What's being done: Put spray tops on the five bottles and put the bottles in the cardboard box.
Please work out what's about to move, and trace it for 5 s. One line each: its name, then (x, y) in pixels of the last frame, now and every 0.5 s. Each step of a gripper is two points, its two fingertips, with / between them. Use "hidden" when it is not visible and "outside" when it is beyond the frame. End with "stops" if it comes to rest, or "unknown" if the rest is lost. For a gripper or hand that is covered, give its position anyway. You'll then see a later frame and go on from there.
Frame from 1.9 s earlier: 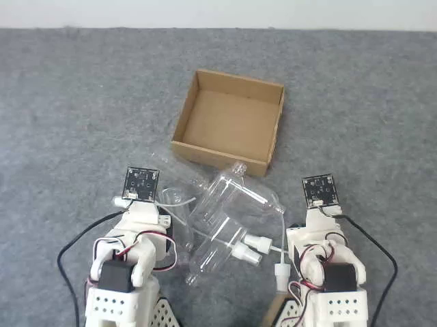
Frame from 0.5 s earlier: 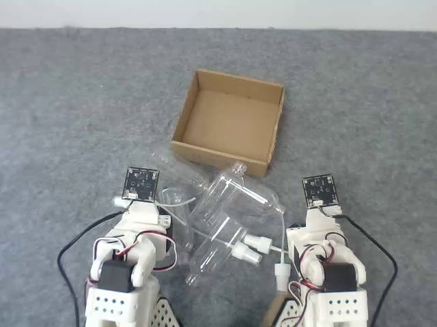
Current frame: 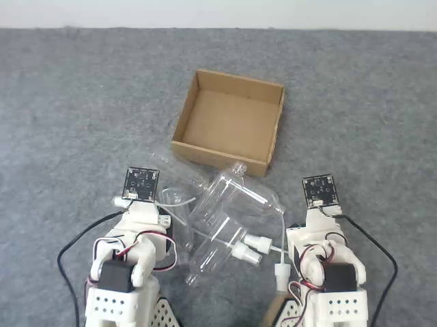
right gripper: (300, 226)/(307, 226) (300, 226)/(307, 226) (300, 226)/(307, 226) (300, 226)/(307, 226) (300, 226)/(307, 226) (300, 226)/(307, 226) (300, 226)/(307, 226) (300, 226)/(307, 226) (297, 226)/(304, 225) (308, 207)/(316, 206) (319, 187)/(327, 187)

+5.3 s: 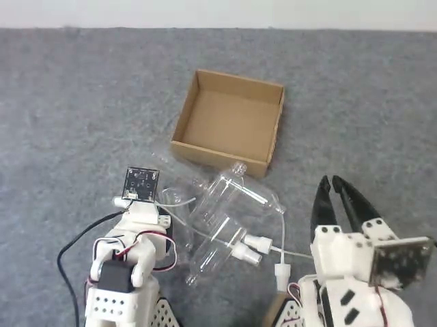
clear plastic bottle: (216, 196) (216, 196) (216, 196) (216, 196) (216, 196) (215, 198) (215, 198) (216, 198) (217, 197) (222, 190) (241, 191)
right gripper: (326, 176)/(335, 176) (285, 180)/(304, 176) (249, 188)/(286, 180) (229, 200)/(267, 192) (211, 201)/(249, 200) (203, 196)/(239, 202) (203, 193)/(235, 200) (204, 191)/(234, 198) (203, 191)/(234, 196) (204, 186)/(236, 180) (222, 191)/(252, 178)

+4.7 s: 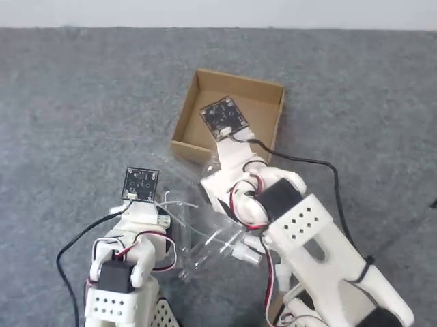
clear plastic bottle: (225, 187) (251, 194) hidden hidden hidden hidden hidden hidden hidden hidden hidden
right gripper: (207, 187)/(239, 176) (232, 193)/(262, 179) (266, 205)/(293, 188) (299, 216)/(324, 196) (302, 221)/(326, 202) (301, 221)/(326, 203) (300, 215)/(329, 201) (299, 209)/(327, 196) (297, 207)/(324, 195) (297, 199)/(325, 188) (292, 188)/(322, 179)

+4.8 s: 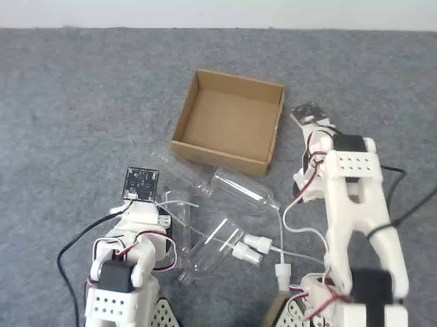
clear plastic bottle: hidden hidden (290, 176) (292, 171) (291, 174) (291, 175) (294, 171) (305, 167) stops
left gripper: (150, 218)/(157, 218) (150, 218)/(157, 218) (150, 218)/(157, 218) (150, 218)/(157, 218) (150, 218)/(157, 218) (150, 218)/(157, 218) (150, 218)/(157, 218) (150, 218)/(157, 218) (146, 212)/(152, 211) (123, 187)/(128, 184) (99, 187)/(104, 184)
right gripper: (297, 193)/(326, 183) (285, 180)/(316, 173) (273, 167)/(307, 162) (269, 155)/(306, 151) (269, 158)/(306, 154) (270, 162)/(306, 158) (273, 160)/(309, 156) (285, 154)/(321, 152) stops

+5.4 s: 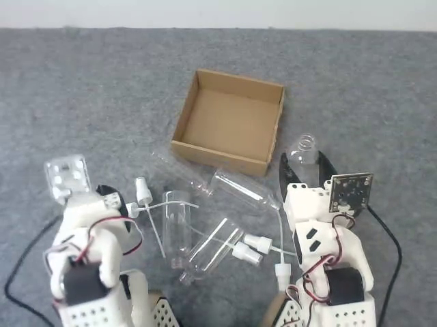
white spray top with tube: (147, 204) (147, 204) (147, 204) (145, 198) (143, 192) (140, 187) (133, 186) (131, 182) (122, 162) (109, 139) (97, 127)
white spray top with tube: (139, 209) (139, 209) (139, 209) (137, 209) (134, 210) (132, 210) (132, 210) (132, 213) (128, 231) stops
left gripper: (95, 189)/(100, 185) (107, 207)/(119, 203) (124, 203)/(143, 196) (126, 195)/(144, 189) (127, 188)/(144, 182) (127, 181)/(143, 176) (126, 179)/(137, 175) (123, 175)/(132, 171) (113, 154)/(122, 149) (98, 131)/(108, 123) (87, 121)/(104, 110)

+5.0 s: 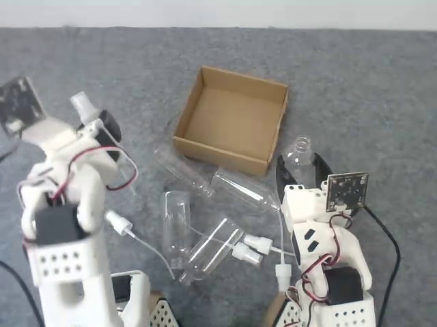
clear plastic bottle: (300, 167) (300, 168) (287, 171) (266, 178) (240, 189) (228, 193) (225, 194) (223, 196) (221, 197) (222, 198) (226, 196)
white spray top with tube: (97, 127) (91, 124) (100, 123) (98, 124) (115, 131) (126, 135) (134, 137) (146, 140) (159, 143) (181, 152) (201, 161)
left gripper: (87, 121)/(104, 110) (78, 117)/(95, 102) (89, 119)/(109, 103) (85, 123)/(103, 103) (103, 129)/(123, 111) (115, 132)/(135, 115) (122, 132)/(143, 117) (135, 136)/(156, 122) (148, 140)/(169, 127) (169, 148)/(192, 139) (189, 155)/(214, 152)
right gripper: (281, 155)/(315, 153) (279, 155)/(313, 152) (266, 159)/(300, 153) (243, 169)/(277, 158) (218, 185)/(248, 167) (206, 192)/(234, 171) (203, 194)/(229, 170) (201, 196)/(225, 172) (198, 199)/(221, 173) (197, 200)/(219, 174) (201, 200)/(224, 171)

